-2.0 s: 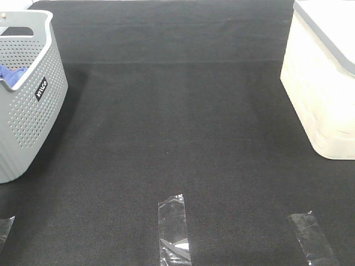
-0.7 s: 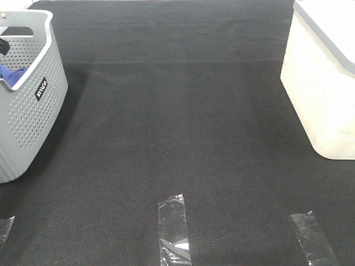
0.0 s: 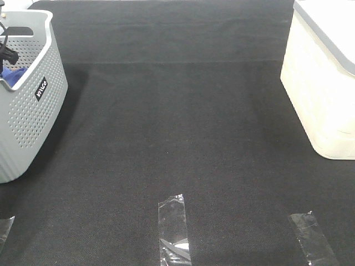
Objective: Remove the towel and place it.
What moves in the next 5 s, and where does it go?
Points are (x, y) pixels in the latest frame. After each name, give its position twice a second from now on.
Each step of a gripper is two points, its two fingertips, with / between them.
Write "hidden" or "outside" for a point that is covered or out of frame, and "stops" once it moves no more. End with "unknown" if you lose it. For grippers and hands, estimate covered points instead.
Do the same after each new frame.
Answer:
grey-purple towel: hidden hidden hidden hidden (11, 40) (52, 33) (89, 37) (103, 42) (109, 46) stops
right gripper: outside outside outside outside outside outside outside (256, 93)/(256, 86) (200, 85)/(197, 76) (165, 91)/(167, 79) (148, 98)/(156, 85)

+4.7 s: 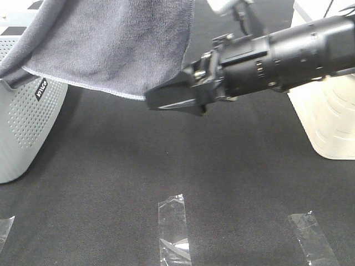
grey-purple towel: (109, 45) (110, 46) (113, 48) (118, 49) (117, 50) (128, 54) (151, 62) (175, 71) (175, 68) (156, 52) (166, 42)
right gripper: (146, 100)/(155, 86) (149, 95)/(157, 84) (152, 93)/(159, 83) (156, 98)/(161, 90) (159, 94)/(162, 89) (178, 79)/(180, 76) (217, 54)/(219, 51) (256, 29)/(258, 26) outside outside outside

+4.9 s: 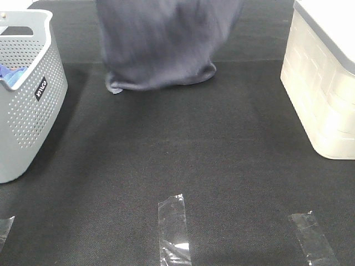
grey-purple towel: (165, 41) (174, 46) (177, 78) (179, 113) (182, 147) (190, 172) (188, 185) (185, 187) stops
right gripper: outside outside outside outside (304, 191)/(308, 190) (323, 249)/(329, 248) outside outside outside outside outside

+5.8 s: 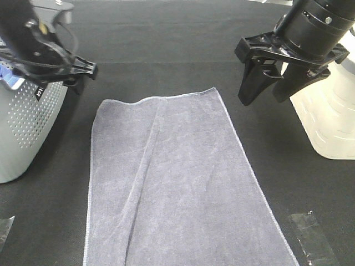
left gripper: (43, 89)/(79, 94) (74, 94)/(105, 100) (81, 108)/(107, 113) (87, 109)/(104, 114) (96, 109)/(101, 111) (99, 98)/(103, 99) (100, 96)/(103, 97) stops
right gripper: (244, 105)/(280, 101) (244, 105)/(280, 101) (244, 105)/(280, 101) (244, 105)/(280, 102) (244, 105)/(280, 102) (231, 92)/(265, 90) (215, 86)/(245, 83) (199, 83)/(224, 78) (205, 91)/(229, 84) (208, 96)/(230, 89) (207, 101)/(222, 97)

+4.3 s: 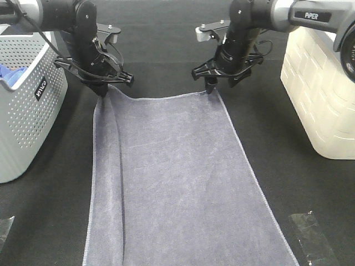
grey-purple towel: (181, 186) (181, 186) (181, 186) (183, 179) (186, 172) (188, 165) (190, 164) (191, 171) (190, 175) stops
left gripper: (101, 96)/(104, 97) (102, 95)/(105, 96) (102, 95)/(105, 96) (111, 77)/(114, 78) (120, 59)/(123, 60) (129, 46)/(132, 47) (129, 41)/(132, 43) (135, 57)/(138, 59) (135, 71)/(138, 73) (142, 61)/(148, 65) (139, 18)/(145, 23)
right gripper: (209, 93)/(232, 86) (206, 101)/(227, 95) (210, 102)/(214, 100) (218, 82)/(222, 80) (227, 62)/(231, 61) (233, 43)/(236, 42) (229, 40)/(231, 39) (225, 55)/(228, 54) (227, 68)/(230, 66) (221, 62)/(226, 74) (226, 12)/(234, 25)

